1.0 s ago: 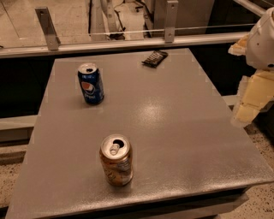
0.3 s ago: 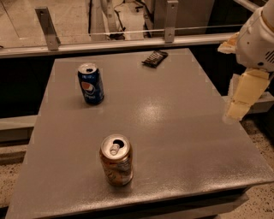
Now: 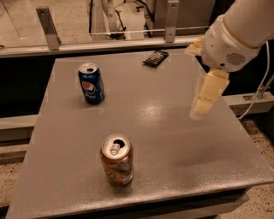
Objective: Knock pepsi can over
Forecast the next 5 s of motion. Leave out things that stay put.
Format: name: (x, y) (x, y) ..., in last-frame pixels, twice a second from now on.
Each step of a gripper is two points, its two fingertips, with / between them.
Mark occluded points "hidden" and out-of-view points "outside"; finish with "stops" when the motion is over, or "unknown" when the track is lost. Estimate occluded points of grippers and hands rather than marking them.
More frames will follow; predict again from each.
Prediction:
blue pepsi can: (91, 84) (91, 84) (91, 84) (91, 84) (91, 84) (90, 84) (89, 84) (92, 82) (95, 80) (107, 71) (125, 72)
robot gripper: (195, 117)/(186, 51) (147, 117)/(140, 57) (130, 118)/(124, 59) (118, 115)/(114, 56) (103, 110)/(104, 55) (91, 107)/(94, 58) (79, 105)/(84, 62) (83, 96)/(88, 62) (86, 87)/(92, 63) (99, 81)/(103, 55) (119, 84)/(120, 59)

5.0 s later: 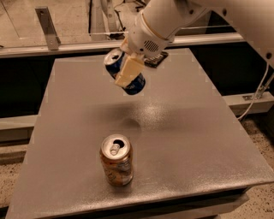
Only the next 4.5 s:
blue pepsi can: (125, 72) (127, 81) (129, 90) (129, 97) (125, 101) (109, 105) (99, 100) (97, 102) (98, 100) (97, 102)
robot gripper: (119, 84)/(120, 59) (121, 93)/(122, 68) (124, 101)/(125, 77) (125, 109)/(125, 84) (120, 114)/(120, 86) (120, 124)/(112, 80) (119, 127)/(108, 77) (125, 123)/(117, 71) (143, 109)/(140, 54) (162, 97)/(163, 38)

